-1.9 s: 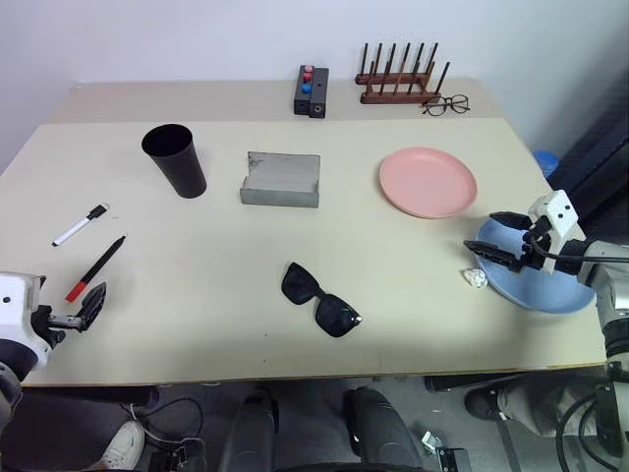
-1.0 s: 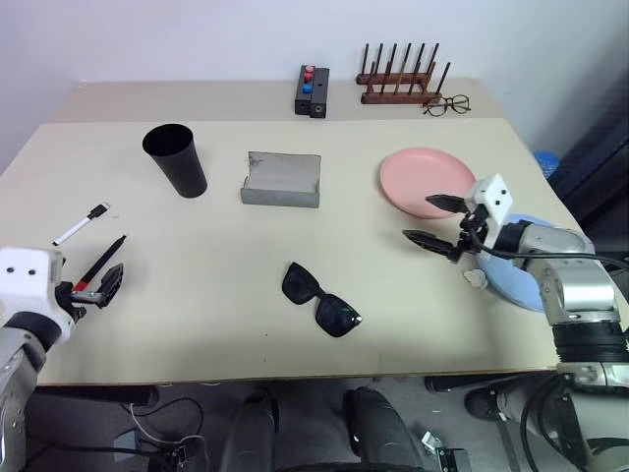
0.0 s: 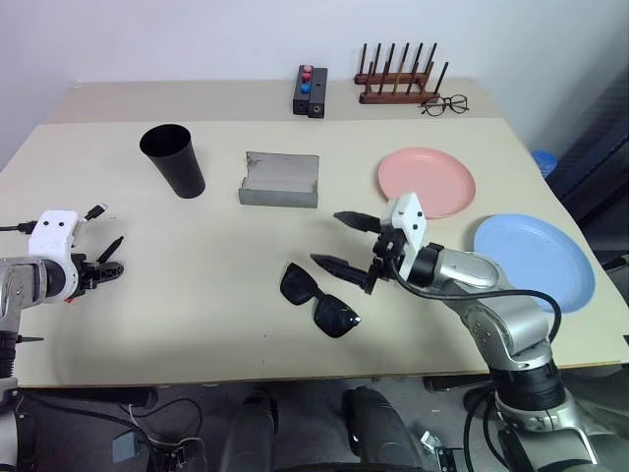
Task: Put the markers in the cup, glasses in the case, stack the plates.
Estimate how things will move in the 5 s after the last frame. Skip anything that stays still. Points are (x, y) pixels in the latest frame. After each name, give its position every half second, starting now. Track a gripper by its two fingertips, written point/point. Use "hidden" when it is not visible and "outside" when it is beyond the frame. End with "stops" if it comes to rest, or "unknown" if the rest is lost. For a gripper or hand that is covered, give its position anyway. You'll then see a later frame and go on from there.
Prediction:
black marker with red cap: (95, 268) (86, 181) (106, 63) (159, 81) (186, 136) (178, 136) (176, 148) (176, 153) stops
left gripper: (95, 264)/(123, 267) (88, 183)/(98, 187) (107, 65)/(113, 71) (158, 79)/(164, 82) (178, 96)/(184, 102) (133, 101)/(163, 92) (84, 176)/(118, 175) (67, 216)/(104, 223) (79, 218)/(125, 225) (58, 203)/(101, 201) (78, 212)/(108, 211)
right gripper: (332, 214)/(310, 256) (319, 222)/(300, 270) (293, 176)/(263, 220) (292, 172)/(259, 213) (298, 169)/(264, 208) (296, 169)/(262, 208) (295, 173)/(263, 212) (300, 181)/(268, 218) stops

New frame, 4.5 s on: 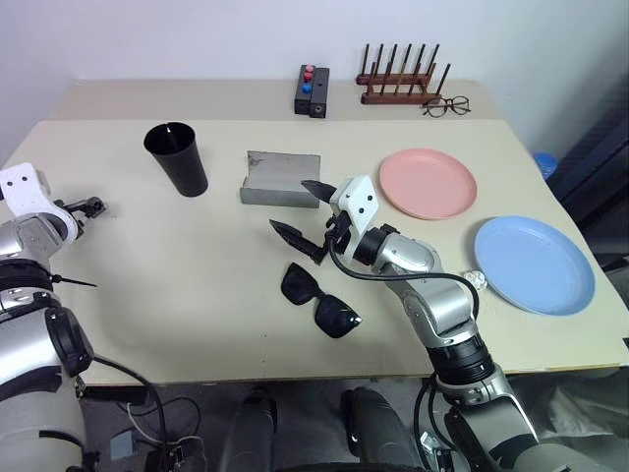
white marker with black cap: (81, 225) (92, 224) (104, 224) (112, 220) (61, 89) (132, 75) (158, 94) (161, 104) hidden hidden hidden
left gripper: (58, 203)/(101, 201) (78, 212)/(108, 211) (98, 221)/(114, 221) (109, 222)/(118, 224) (68, 104)/(76, 104) (133, 89)/(141, 89) (157, 106)/(165, 107) (168, 122)/(178, 124) (208, 145)/(222, 152) (248, 168)/(266, 180) (272, 189)/(291, 201)
right gripper: (301, 182)/(269, 220) (302, 184)/(271, 222) (303, 186)/(273, 224) (297, 199)/(270, 240) (293, 208)/(271, 252) (295, 195)/(270, 239) (297, 186)/(269, 228) (300, 183)/(271, 224) (308, 189)/(281, 231) (317, 195)/(292, 238) (332, 214)/(312, 259)

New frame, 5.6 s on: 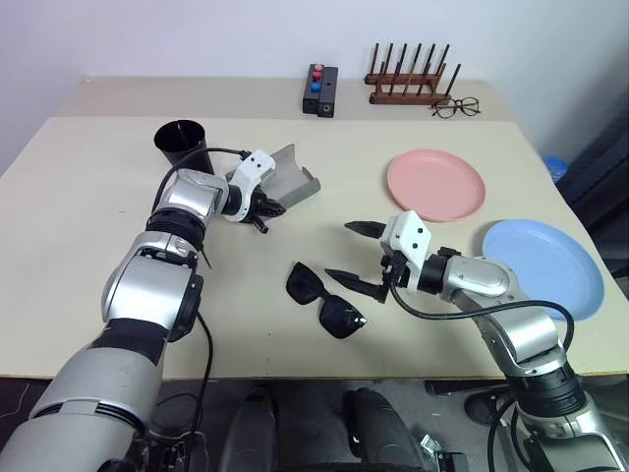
gray glasses case: (274, 184) (262, 227) (271, 241) (287, 244) (287, 242) stops
black sunglasses: (319, 300) (322, 302) (322, 304) (321, 305) (320, 305) (321, 305) (321, 305) (319, 306) (320, 306) (333, 299) (336, 294)
left gripper: (281, 205)/(286, 209) (252, 248)/(256, 257) (257, 260)/(262, 270) (273, 264)/(278, 274) (270, 237)/(273, 258) (246, 267)/(248, 293) (240, 277)/(244, 303) (238, 271)/(244, 297) (234, 282)/(239, 309) stops
right gripper: (344, 225)/(323, 269) (346, 227)/(327, 272) (348, 239)/(333, 285) (349, 258)/(340, 307) (324, 266)/(320, 314) (319, 273)/(313, 309) (325, 278)/(322, 300) (329, 280)/(327, 302) (321, 280)/(314, 306) (332, 285)/(325, 303) (341, 283)/(338, 293)

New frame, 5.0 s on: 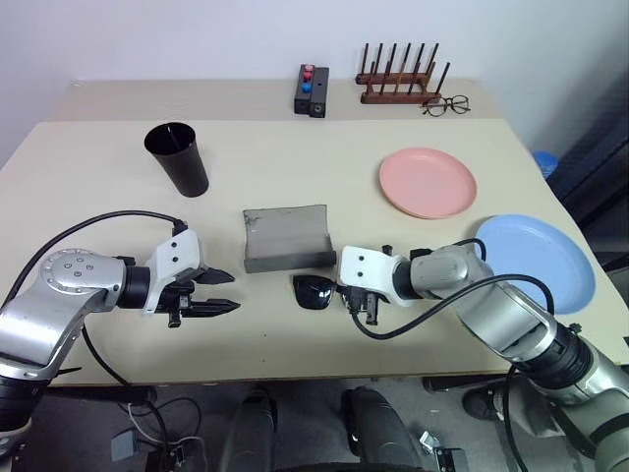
gray glasses case: (288, 239) (288, 239) (288, 239) (288, 239) (302, 240) (308, 241) (307, 243) (305, 252) stops
black sunglasses: (336, 294) (321, 255) (304, 217) (288, 235) (303, 244) (308, 248) (307, 248) (305, 248) hidden hidden hidden
pink plate: (429, 183) (429, 183) (429, 183) (429, 183) (429, 183) (429, 183) (429, 183) (429, 183) (429, 183) (442, 176) (483, 179)
left gripper: (236, 279)/(241, 305) (219, 268)/(228, 292) (202, 260)/(214, 282) (196, 266)/(208, 288) (208, 239)/(217, 253) (225, 206)/(230, 209) (291, 186)/(295, 189) (292, 231)/(295, 234) (280, 249)/(282, 253) (260, 262)/(262, 266) (285, 262)/(287, 266)
right gripper: (341, 283)/(338, 293) (326, 242)/(322, 252) (306, 204)/(302, 212) (295, 225)/(292, 235) (310, 217)/(309, 242) (314, 199)/(316, 243) (342, 241)/(337, 284) (360, 231)/(349, 273) (400, 203)/(386, 230) (425, 203)/(419, 213) (467, 208)/(461, 219)

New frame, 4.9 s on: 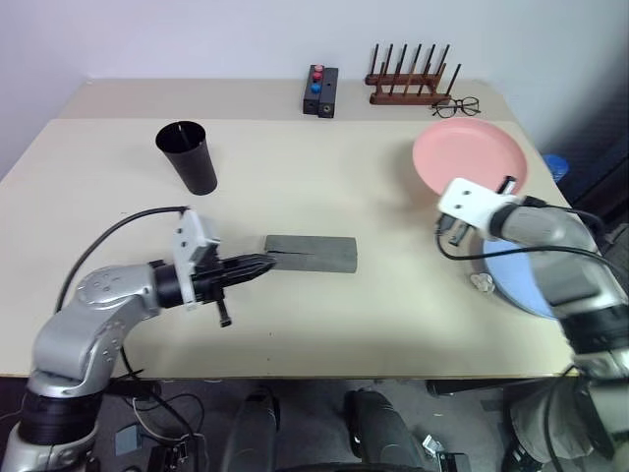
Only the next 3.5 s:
pink plate: (470, 161) (538, 249) (539, 262) stops
crumpled white paper ball: (476, 278) (476, 278) (476, 278) (476, 278) (476, 255) (506, 265) (515, 268) (516, 267)
left gripper: (274, 259)/(276, 263) (328, 276)/(330, 280) (297, 272)/(299, 276) (294, 273)/(296, 277) (295, 273)/(297, 277) (293, 273)/(294, 277) (202, 258)/(205, 262) (152, 255)/(155, 258)
right gripper: (453, 194)/(447, 205) (521, 267)/(514, 278) (486, 254)/(468, 290) (478, 268)/(472, 287) (476, 248)/(472, 263) (506, 251)/(502, 272) (455, 215)/(444, 240) (424, 200)/(408, 224)

